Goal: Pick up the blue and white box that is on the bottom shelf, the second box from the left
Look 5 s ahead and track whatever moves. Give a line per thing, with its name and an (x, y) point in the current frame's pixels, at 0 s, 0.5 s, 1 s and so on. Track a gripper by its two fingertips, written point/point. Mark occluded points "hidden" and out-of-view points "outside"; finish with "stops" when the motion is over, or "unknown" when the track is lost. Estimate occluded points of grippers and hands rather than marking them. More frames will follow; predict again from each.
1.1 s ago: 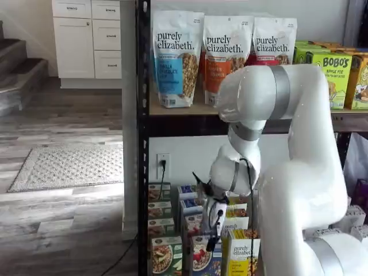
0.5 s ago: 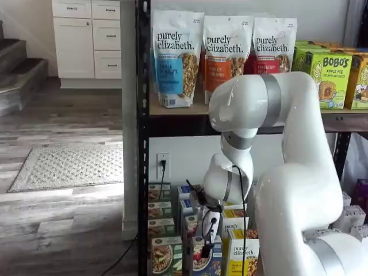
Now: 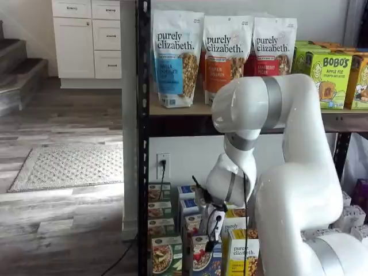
robot gripper: (208, 251)/(211, 243) (209, 253)/(211, 244) (209, 254)/(211, 244) (209, 256)/(210, 245) (206, 260)/(206, 247) (204, 262)/(204, 249) (204, 262)/(203, 251) (204, 262)/(203, 254) (204, 261)/(204, 254) (205, 262)/(205, 255) (206, 264)/(206, 257)

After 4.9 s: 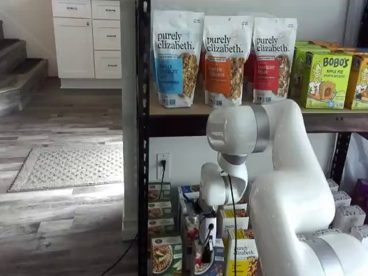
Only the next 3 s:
blue and white cereal box: (208, 266) (209, 270) (212, 275) (214, 275) (215, 270) (217, 256) (219, 241)
robot gripper: (206, 263)/(205, 256) (208, 267)/(207, 259) (209, 272)/(209, 264) (212, 274)/(211, 267) (214, 267)/(213, 259) (216, 250)/(215, 243) (218, 232)/(217, 226)

